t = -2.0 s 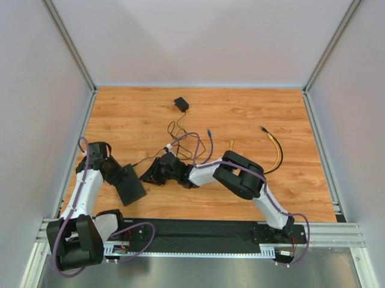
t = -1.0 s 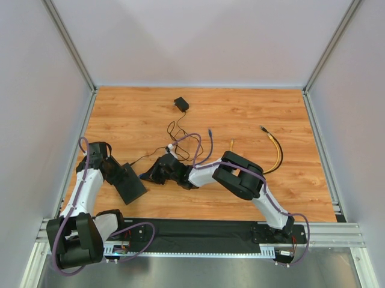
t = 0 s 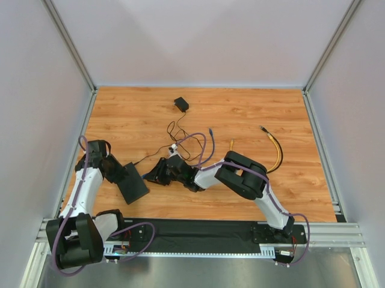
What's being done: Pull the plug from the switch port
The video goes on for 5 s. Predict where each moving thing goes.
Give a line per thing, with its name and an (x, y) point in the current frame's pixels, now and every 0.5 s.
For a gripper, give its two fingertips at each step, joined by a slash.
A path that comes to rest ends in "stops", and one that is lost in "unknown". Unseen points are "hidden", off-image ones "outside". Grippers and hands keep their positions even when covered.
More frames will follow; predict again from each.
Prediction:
black network switch: (132, 183) (132, 183) (132, 183) (131, 183) (131, 183) (134, 181) (137, 180) (143, 177) (138, 185) stops
blue ethernet cable: (191, 166) (191, 166) (191, 165) (191, 164) (191, 164) (192, 163) (194, 162) (200, 159) (196, 163) (193, 160) (191, 157)
robot's left gripper: (126, 177)/(128, 174) (127, 178)/(129, 176) (127, 178)/(129, 175) (127, 178)/(129, 175) (127, 178)/(129, 176) (128, 179)/(130, 177) (131, 177)/(132, 176) (130, 177)/(132, 176) (130, 174)/(132, 173) (133, 176)/(135, 175) (135, 174)/(137, 173)
robot's right gripper: (145, 177)/(148, 178) (142, 175)/(145, 178) (143, 175)/(145, 177) (142, 174)/(144, 176) (143, 174)/(144, 175) (146, 171)/(146, 172) (149, 170)/(150, 171) (156, 167)/(156, 168) (152, 175)/(152, 175) (148, 175)/(149, 176) (147, 173)/(148, 173)

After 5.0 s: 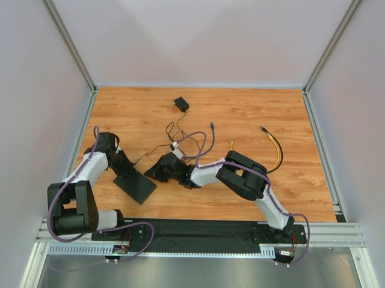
blue ethernet cable: (191, 157) (192, 151) (201, 139) (220, 135) (252, 139) (259, 146) stops
robot's left gripper: (135, 174)/(137, 173) (136, 173)/(138, 172) (135, 176)/(137, 174) (137, 164)/(143, 161) (144, 165)/(150, 162) (132, 170)/(138, 166) (122, 183)/(127, 177) (121, 193)/(127, 183) (125, 195)/(131, 186) (127, 194)/(132, 185) (126, 192)/(132, 183)
robot's right gripper: (147, 173)/(148, 173) (150, 170)/(151, 170) (161, 161)/(162, 161) (182, 161)/(182, 161) (224, 162)/(225, 163) (223, 166)/(231, 171) (196, 169)/(207, 168) (149, 162)/(158, 159) (147, 174)/(154, 171) (146, 177)/(152, 175) (146, 180)/(150, 178)

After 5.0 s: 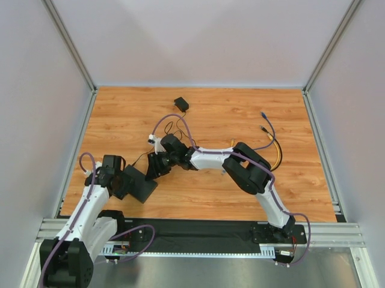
robot's left gripper: (127, 192)/(132, 183) (124, 191)/(131, 182) (121, 184)/(128, 175) (116, 179)/(123, 171) (120, 192)/(126, 184) (123, 190)/(129, 182) (123, 186)/(129, 180) (125, 180)/(130, 175) (122, 191)/(129, 183) (124, 188)/(129, 182) (123, 187)/(130, 182)
robot's right gripper: (146, 179)/(150, 177) (147, 185)/(151, 183) (146, 178)/(153, 175) (134, 155)/(141, 154) (137, 168)/(142, 167) (138, 173)/(142, 171) (140, 176)/(144, 175) (142, 177)/(144, 176) (142, 177)/(145, 176) (143, 178)/(146, 178) (145, 181)/(148, 180)

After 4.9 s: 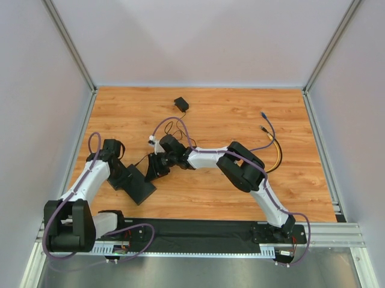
robot's left gripper: (123, 187)/(130, 182) (125, 181)/(131, 177) (122, 172)/(128, 167) (126, 171)/(132, 166) (129, 173)/(133, 170) (129, 172)/(133, 169) (129, 171)/(132, 168) (130, 169)/(130, 169) (130, 160)/(130, 160) (132, 157)/(135, 156) (132, 159)/(137, 158)
robot's right gripper: (145, 181)/(148, 181) (147, 181)/(151, 180) (145, 183)/(152, 181) (146, 156)/(151, 159) (144, 156)/(148, 159) (144, 160)/(148, 163) (142, 160)/(144, 161) (143, 158)/(143, 158) stops

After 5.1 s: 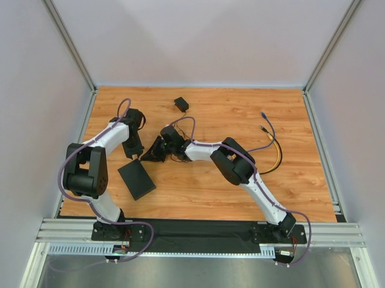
black network switch: (137, 179) (137, 179) (140, 181) (145, 181) (148, 184) (148, 184) (148, 184) (148, 184) (149, 183) (151, 180) (156, 175)
black power adapter with cord: (177, 132) (177, 132) (178, 132) (181, 131) (187, 126) (192, 124) (203, 118) stops
robot's left gripper: (133, 158)/(137, 156) (134, 159)/(138, 158) (138, 160)/(139, 160) (140, 158)/(140, 158) (137, 164)/(138, 164) (135, 149)/(140, 147) (138, 177)/(143, 174) (142, 194)/(144, 192) (143, 198)/(144, 196) (141, 190)/(142, 188) (134, 172)/(139, 168)
robot's right gripper: (143, 158)/(143, 159) (143, 158)/(143, 159) (145, 158)/(145, 158) (147, 156)/(147, 157) (159, 141)/(159, 141) (164, 142)/(164, 142) (186, 124)/(190, 125) (179, 156)/(187, 155) (169, 174)/(174, 172) (162, 179)/(167, 178) (177, 171)/(187, 168)

